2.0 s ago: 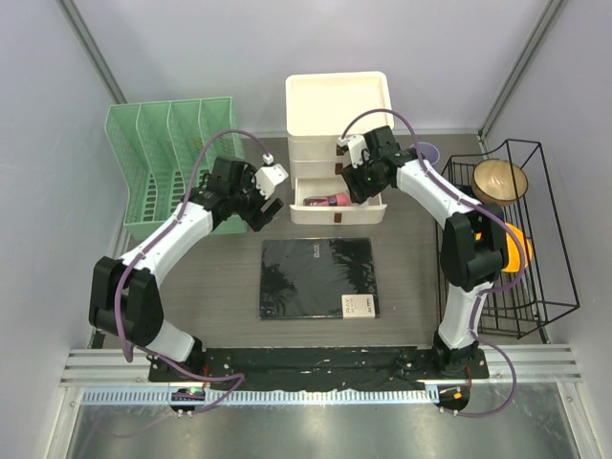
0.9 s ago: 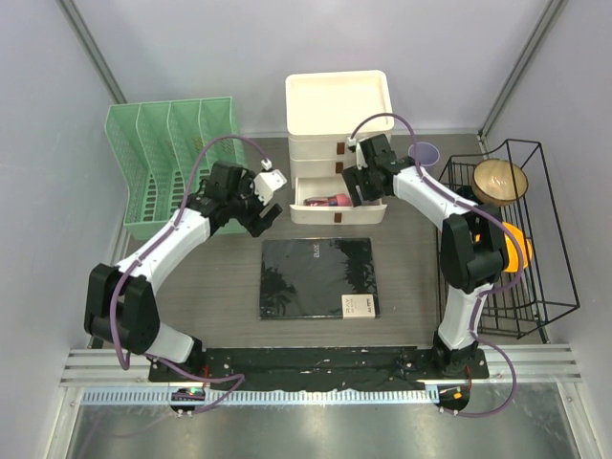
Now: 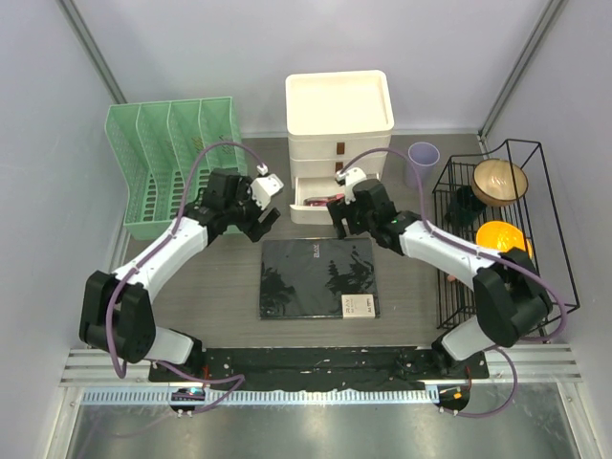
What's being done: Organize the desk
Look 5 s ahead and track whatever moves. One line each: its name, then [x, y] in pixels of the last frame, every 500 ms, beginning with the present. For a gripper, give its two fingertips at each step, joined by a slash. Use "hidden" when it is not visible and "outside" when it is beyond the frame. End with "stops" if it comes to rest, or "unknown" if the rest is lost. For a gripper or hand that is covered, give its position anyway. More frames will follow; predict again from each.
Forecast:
cream bottom drawer: [338, 200] [338, 200] [338, 193] [337, 183] [337, 175] stops
pink-capped tube: [327, 201] [327, 201] [328, 193] [327, 186] hidden hidden hidden hidden hidden hidden hidden
robot's left gripper: [253, 207]/[270, 228] [246, 214]/[264, 235] [244, 213]/[263, 233] [242, 215]/[261, 236] [242, 221]/[259, 243] [244, 223]/[260, 245] [250, 229]/[264, 251] [261, 237]/[274, 261] [252, 257]/[263, 282] [242, 268]/[250, 295] [239, 266]/[248, 293]
robot's right gripper: [337, 223]/[361, 212] [325, 227]/[349, 218] [321, 213]/[345, 206] [316, 200]/[340, 194] [315, 193]/[339, 185] [312, 188]/[337, 180] [313, 199]/[339, 187] [336, 236]/[359, 215] [365, 261]/[387, 243] [367, 281]/[387, 269] [365, 290]/[383, 283]

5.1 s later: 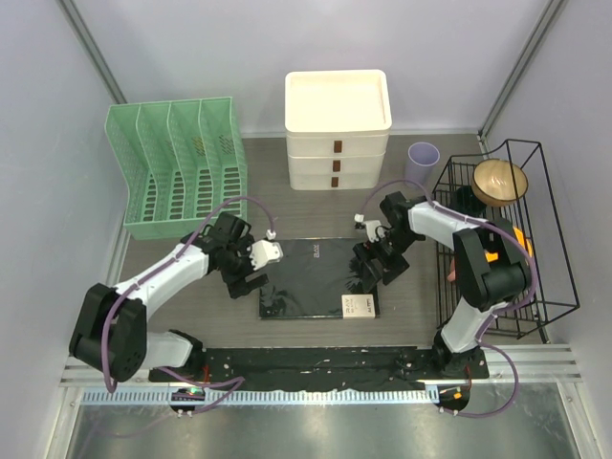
dark folder with white label: [318, 278] [316, 278] [309, 273] [304, 263] [300, 255] [296, 249] [293, 243] [289, 230] [294, 215] [301, 207] [289, 201]
robot's left gripper: [239, 266]/[248, 293] [240, 264]/[251, 289] [240, 265]/[252, 290] [239, 266]/[252, 290] [239, 266]/[252, 290] [239, 264]/[253, 288] [239, 261]/[254, 284] [241, 243]/[258, 268] [257, 236]/[273, 262] [260, 238]/[276, 262] [268, 234]/[285, 261]
robot's right gripper: [365, 291]/[383, 284] [357, 293]/[374, 292] [351, 283]/[367, 283] [346, 257]/[359, 255] [344, 242]/[351, 240] [335, 234]/[339, 232] [329, 237]/[329, 236] [319, 219]/[319, 219] [323, 208]/[323, 208] [332, 210]/[332, 210] [314, 210]/[314, 210]

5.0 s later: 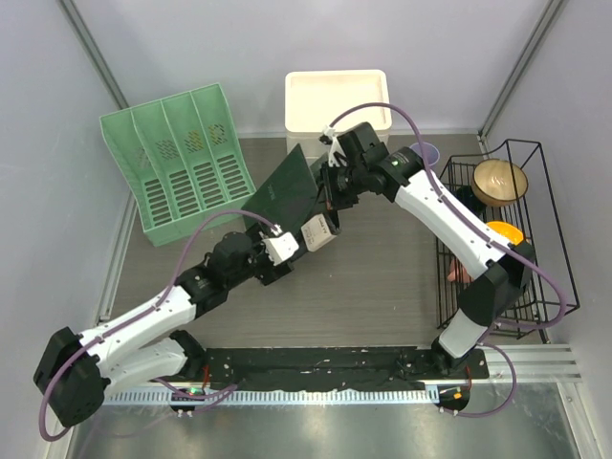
dark folder with white label: [289, 202] [286, 198] [283, 197] [277, 199] [274, 201] [272, 202] [264, 201] [223, 173] [182, 147] [152, 135] [146, 134]
robot's left gripper: [268, 234]/[285, 260] [269, 235]/[286, 262] [271, 245]/[287, 273] [267, 236]/[286, 262] [262, 222]/[281, 241] [267, 223]/[275, 232] [261, 220]/[266, 224] [220, 195]/[227, 197] [182, 179]/[191, 178] [157, 166]/[165, 164] [150, 167]/[159, 165]
robot's right gripper: [315, 211]/[315, 211] [308, 204]/[308, 204] [305, 200]/[305, 200] [296, 200]/[296, 200] [296, 201]/[296, 201] [297, 200]/[297, 200] [289, 196]/[300, 197] [298, 174]/[314, 173] stops

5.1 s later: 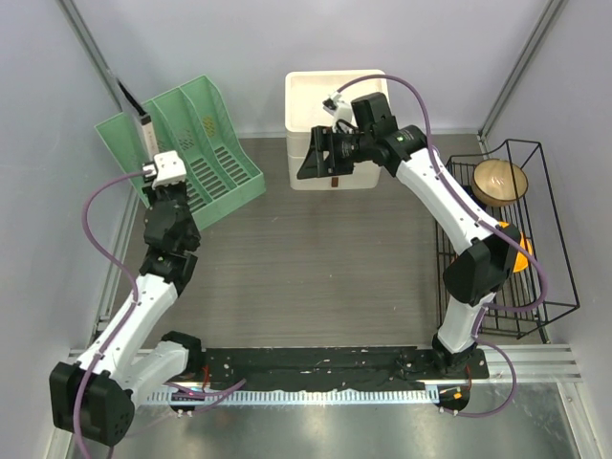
dark folder with white label: [145, 134] [133, 135] [136, 136] [134, 139] [133, 142] [126, 148] [124, 148] [120, 148] [118, 146] stops
robot's left gripper: [150, 167]/[158, 165] [138, 167]/[146, 164] [149, 163]/[157, 160] [145, 164]/[152, 162] [143, 165]/[150, 163] [137, 166]/[144, 163] [132, 166]/[139, 163] [127, 165]/[134, 163] [125, 164]/[132, 162] [123, 165]/[130, 162] [120, 165]/[127, 162]
robot's right gripper: [298, 176]/[316, 175] [299, 178]/[316, 176] [298, 180]/[314, 179] [298, 185]/[313, 184] [297, 190]/[312, 190] [296, 193]/[311, 193] [296, 196]/[310, 197] [296, 198]/[309, 198] [295, 201]/[309, 201] [296, 205]/[308, 206] [295, 207]/[308, 208]

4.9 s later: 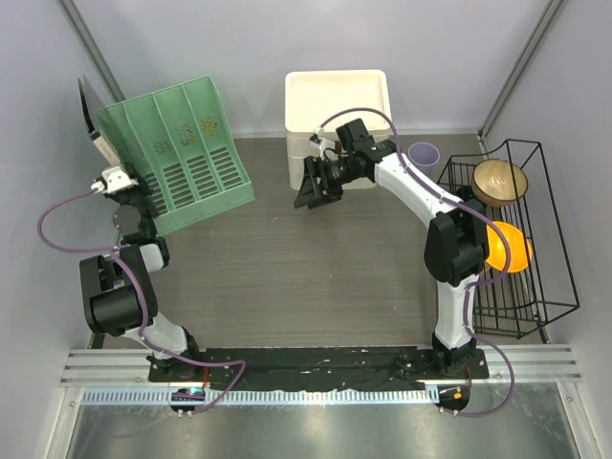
dark folder with white label: [114, 146] [116, 146] [118, 143] [121, 142] [120, 143] [117, 142] [115, 142] [117, 142] [125, 146] [131, 146] [135, 143]
robot's left gripper: [120, 165]/[127, 162] [110, 146]/[122, 143] [116, 146]/[124, 145] [121, 150]/[129, 149] [117, 150]/[125, 149] [112, 145]/[120, 143] [108, 147]/[116, 145] [114, 149]/[122, 148] [124, 164]/[131, 163] [136, 154]/[144, 154] [135, 156]/[149, 156]

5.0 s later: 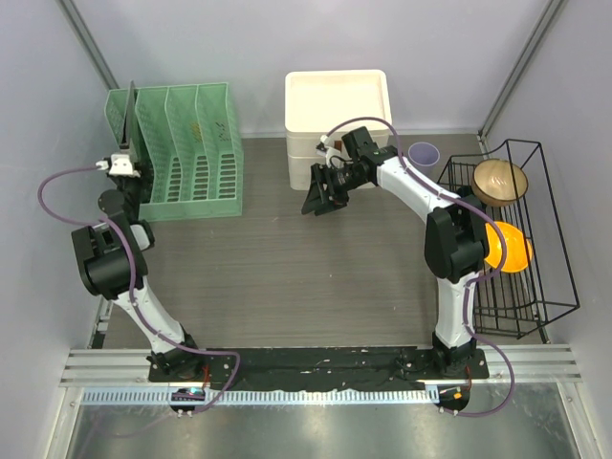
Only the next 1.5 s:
robot's left gripper: [135, 154]/[147, 155] [112, 147]/[143, 146] [99, 149]/[139, 146] [145, 120]/[185, 122]
robot's right gripper: [303, 213]/[314, 214] [312, 212]/[326, 210] [335, 181]/[354, 172] [379, 117]/[410, 108]

